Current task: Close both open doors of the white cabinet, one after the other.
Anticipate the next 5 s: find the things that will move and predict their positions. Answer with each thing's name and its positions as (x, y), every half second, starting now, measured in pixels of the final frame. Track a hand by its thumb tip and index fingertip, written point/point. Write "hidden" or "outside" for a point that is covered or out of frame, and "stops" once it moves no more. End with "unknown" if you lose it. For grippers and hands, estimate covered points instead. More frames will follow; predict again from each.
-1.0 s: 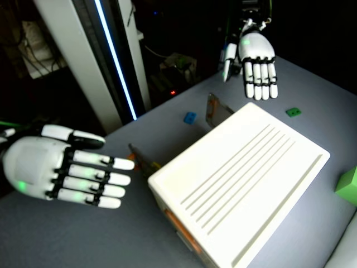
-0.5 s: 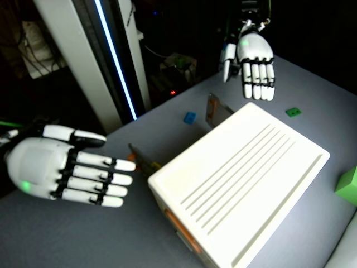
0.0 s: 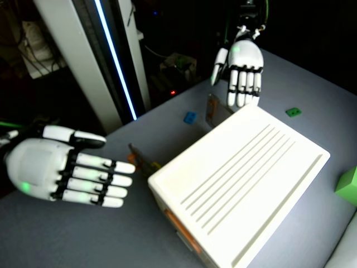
translucent cabinet door with orange handle: (223, 118) (219, 121) (216, 123) (215, 130) hidden hidden hidden hidden hidden hidden hidden
translucent cabinet door with orange handle: (146, 166) (146, 166) (146, 166) (146, 166) (146, 166) (146, 166) (146, 166) (148, 164) (155, 160) (161, 159) hidden
left robot hand: (105, 141)/(134, 169) (105, 140)/(134, 167) (105, 141)/(134, 167) (105, 140)/(134, 168) (105, 140)/(135, 168) (106, 140)/(136, 167) (110, 136)/(141, 163) (113, 135)/(145, 160) (120, 131)/(152, 154) (131, 129)/(165, 149) (139, 129)/(174, 147)
right robot hand: (213, 85)/(230, 106) (202, 87)/(216, 108) (199, 89)/(213, 111) (197, 93)/(209, 116) (197, 93)/(209, 117) (199, 92)/(210, 116) (209, 88)/(226, 109) (218, 83)/(239, 101) (219, 82)/(242, 99) stops

